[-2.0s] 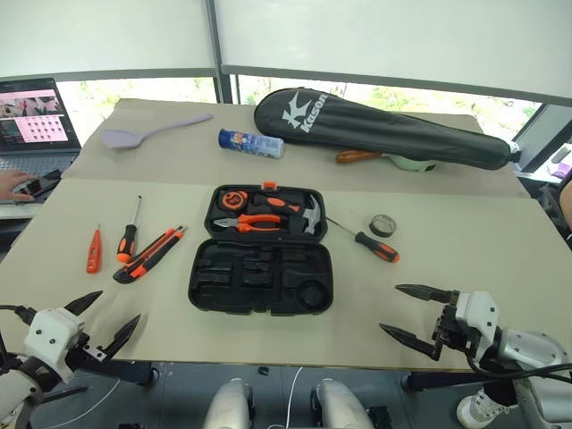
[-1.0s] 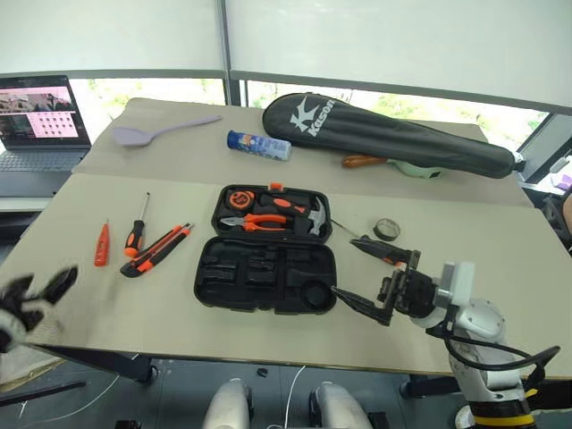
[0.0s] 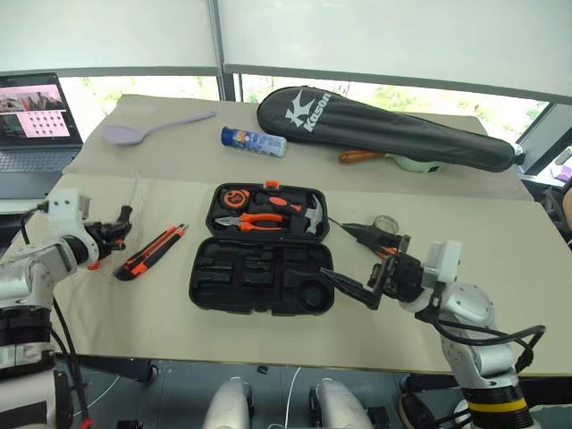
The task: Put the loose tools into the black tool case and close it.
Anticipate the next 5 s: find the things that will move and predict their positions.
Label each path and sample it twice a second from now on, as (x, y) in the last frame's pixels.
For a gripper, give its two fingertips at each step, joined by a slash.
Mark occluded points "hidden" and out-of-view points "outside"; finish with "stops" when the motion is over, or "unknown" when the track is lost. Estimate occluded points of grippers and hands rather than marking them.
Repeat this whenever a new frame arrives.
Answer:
black and orange screwdriver: (126, 214) (190, 232) (255, 250) (248, 249) (248, 249) (251, 248) (252, 249) (249, 250) (247, 250) (249, 250) (243, 252)
black and orange screwdriver: (370, 242) (369, 242) (367, 242) (370, 243) (372, 243) (375, 244) (372, 243) (369, 242) (366, 241) (370, 243) (391, 220)
left gripper: (120, 226)/(132, 225) (181, 235)/(188, 240) (243, 245)/(243, 254) (240, 246)/(240, 254) (243, 215)/(251, 232) (256, 242)/(256, 248) (248, 232)/(262, 251) (157, 260)/(173, 294) (190, 250)/(204, 290) (204, 250)/(216, 290) (196, 249)/(211, 290)
right gripper: (341, 224)/(320, 268) (366, 232)/(344, 273) (391, 240)/(367, 279) (389, 241)/(366, 280) (381, 246)/(359, 284) (376, 245)/(356, 282) (390, 245)/(365, 279) (458, 293)/(426, 316) (406, 233)/(385, 261) (380, 241)/(370, 252) (399, 221)/(390, 232)

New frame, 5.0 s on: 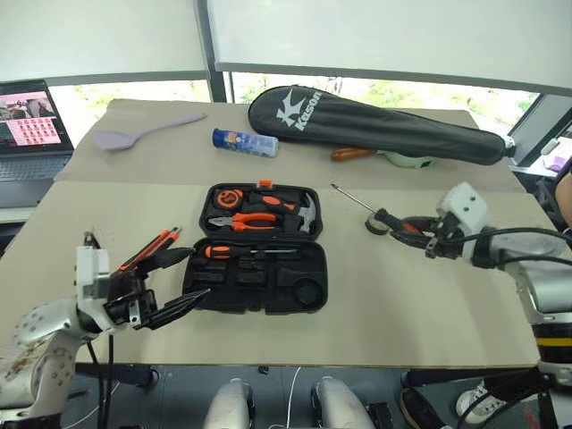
black and orange screwdriver: (391, 220) (292, 257) (278, 260) (278, 261) (278, 261) (276, 262) (279, 263) stops
orange voltage tester pen: (88, 254) (94, 249) (94, 249) (94, 249) (94, 249) (91, 252) (91, 252) (96, 248) (90, 250) (91, 245) (178, 262)
black smartphone: hidden hidden hidden hidden (18, 189) (16, 195) (17, 193) (30, 188) (24, 188) (33, 184) (33, 184)
left gripper: (196, 249)/(211, 290) (172, 264)/(191, 301) (166, 265)/(187, 303) (167, 264)/(188, 301) (168, 263)/(189, 299) (168, 262)/(191, 297) (102, 281)/(140, 300) (4, 352)/(55, 340) (90, 248)/(96, 253) (92, 247)/(100, 249) (174, 259)/(178, 268)
right gripper: (399, 221)/(390, 232) (312, 250)/(309, 264) (298, 251)/(296, 267) (290, 246)/(288, 279) (270, 251)/(269, 256) (264, 260)/(260, 266) (287, 240)/(288, 255) (359, 235)/(344, 274) (324, 214)/(310, 259) (316, 227)/(308, 275) (343, 242)/(334, 288)

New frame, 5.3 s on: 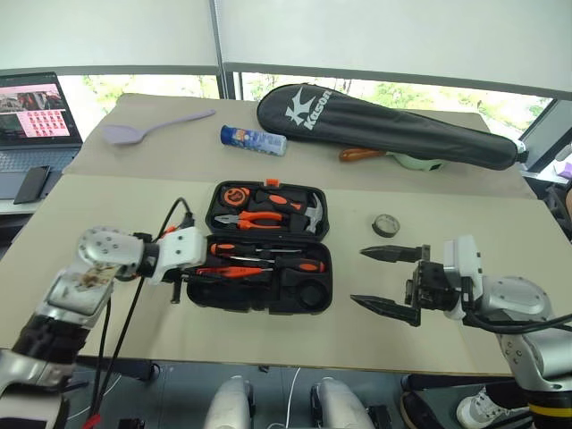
orange voltage tester pen: (230, 272) (230, 268) (235, 266) (240, 265) (239, 266) (238, 266) (236, 266) (236, 267) (234, 267) (236, 266) (239, 265)
orange and black utility knife: (150, 253) (151, 252) (154, 251) (156, 250) (154, 252) (154, 252) (152, 253) (152, 247) (206, 270) (245, 288) (249, 289)
left gripper: (223, 266)/(225, 279) (227, 264)/(229, 275) (235, 246)/(238, 263) (248, 248)/(244, 255) (248, 259)/(245, 265) (87, 300)/(121, 305) (99, 249)/(134, 266) (138, 234)/(159, 250) (205, 259)/(213, 281) (243, 277)/(243, 301) (253, 258)/(247, 287)
right gripper: (359, 251)/(349, 296) (353, 263)/(344, 309) (349, 267)/(341, 314) (346, 266)/(339, 313) (341, 262)/(333, 307) (360, 248)/(347, 292) (347, 240)/(332, 287) (341, 240)/(325, 285) (349, 246)/(334, 290) (356, 251)/(342, 296) (358, 253)/(343, 297)

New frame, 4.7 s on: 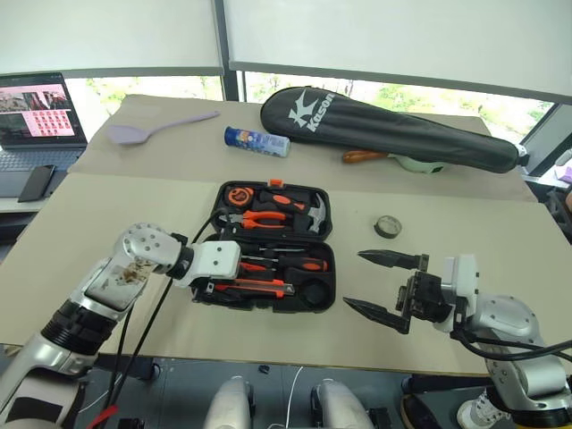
roll of black tape: (388, 227) (388, 227) (389, 227) (389, 229) (384, 228) (382, 227) (375, 223) (383, 224) (374, 227) (331, 269) (313, 283)
black smartphone: (37, 182) (37, 182) (38, 181) (46, 186) (44, 194) (38, 193) (27, 199) (30, 190) (29, 191) (32, 190) (25, 193)
left gripper: (246, 278)/(243, 299) (257, 245)/(250, 278) (273, 278)/(271, 284) (273, 287)/(271, 292) (266, 286)/(265, 291) (198, 240)/(215, 271) (206, 226)/(224, 262) (220, 240)/(235, 274) (220, 243)/(234, 281) (216, 256)/(228, 296) (211, 259)/(223, 298)
right gripper: (357, 253)/(342, 298) (359, 253)/(344, 296) (362, 249)/(345, 290) (361, 249)/(344, 289) (361, 249)/(343, 289) (463, 260)/(430, 284) (442, 209)/(411, 233) (380, 224)/(368, 245) (372, 228)/(364, 238) (328, 271)/(320, 283) (310, 286)/(302, 297)

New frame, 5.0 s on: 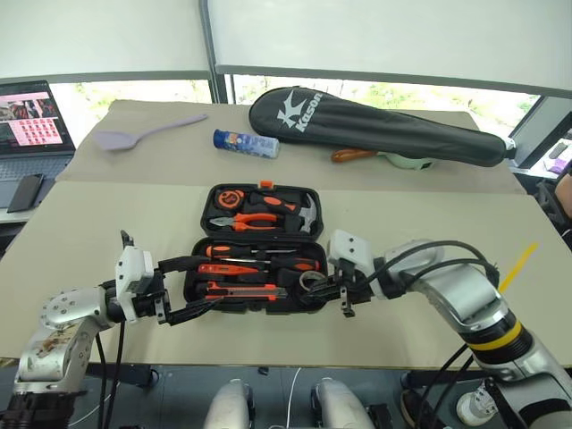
black and orange screwdriver: (244, 251) (240, 251) (247, 249) (248, 249) (250, 249) (263, 260) (282, 275) (282, 276) (281, 276) (281, 271) (273, 259)
black and orange screwdriver: (277, 264) (273, 263) (279, 263) (280, 263) (282, 263) (297, 274) (317, 289) (318, 291) (317, 290) (316, 284) (308, 270)
orange voltage tester pen: (230, 269) (225, 269) (232, 267) (233, 267) (235, 267) (248, 278) (268, 295) (268, 297) (268, 296) (268, 290) (262, 279)
orange and black utility knife: (241, 291) (235, 292) (242, 290) (243, 290) (245, 290) (259, 303) (279, 322) (281, 325) (281, 324) (281, 315) (276, 303)
roll of black tape: (313, 283) (292, 284) (305, 290) (311, 291) (311, 293) (329, 307) (354, 326) (355, 328) (355, 326) (353, 317) (345, 301)
black tool case: (258, 251) (253, 251) (260, 251) (262, 250) (263, 250) (278, 260) (299, 275) (300, 277) (299, 276) (299, 268) (293, 245)
black smartphone: (25, 193) (20, 196) (31, 189) (33, 187) (34, 185) (37, 182) (40, 180) (35, 182) (32, 184) (33, 187) (27, 184)
left gripper: (211, 259)/(223, 298) (213, 257)/(225, 295) (207, 257)/(217, 296) (187, 247)/(196, 272) (184, 230)/(188, 235) (222, 239)/(223, 244) (242, 249)/(242, 255) (248, 240)/(248, 246) (250, 233)/(249, 239) (246, 231)/(246, 237) (227, 218)/(228, 224)
right gripper: (310, 286)/(302, 297) (291, 287)/(283, 301) (304, 291)/(298, 307) (316, 273)/(317, 297) (329, 254)/(330, 267) (341, 258)/(342, 265) (359, 265)/(360, 272) (358, 253)/(359, 259) (354, 244)/(355, 249) (350, 237)/(351, 243) (350, 222)/(351, 227)

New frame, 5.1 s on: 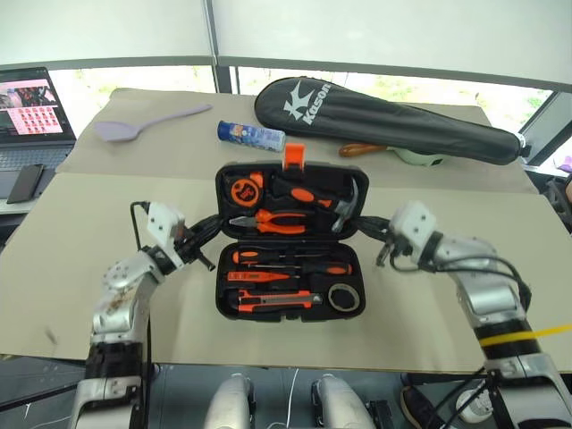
black tool case: (291, 240) (289, 267) (286, 284) (284, 277) (287, 265) (289, 263) stops
black smartphone: (25, 183) (34, 185) (35, 188) (30, 189) (35, 185) (38, 183) (41, 182) (41, 181) (43, 183) (47, 184) (48, 184)
left gripper: (223, 215)/(224, 221) (195, 231)/(202, 241) (195, 241)/(201, 252) (225, 251)/(224, 259) (224, 257)/(224, 262) (241, 243)/(242, 246) (285, 238)/(286, 241) (291, 239)/(292, 242) (292, 240)/(293, 244) stops
right gripper: (350, 218)/(351, 223) (378, 269)/(375, 276) (369, 312)/(366, 318) (333, 304)/(332, 309) (339, 270)/(339, 274) (346, 271)/(345, 275) (338, 279)/(337, 283) (337, 278)/(335, 282) (334, 270)/(333, 275) (332, 270)/(331, 275) (334, 276)/(333, 280)

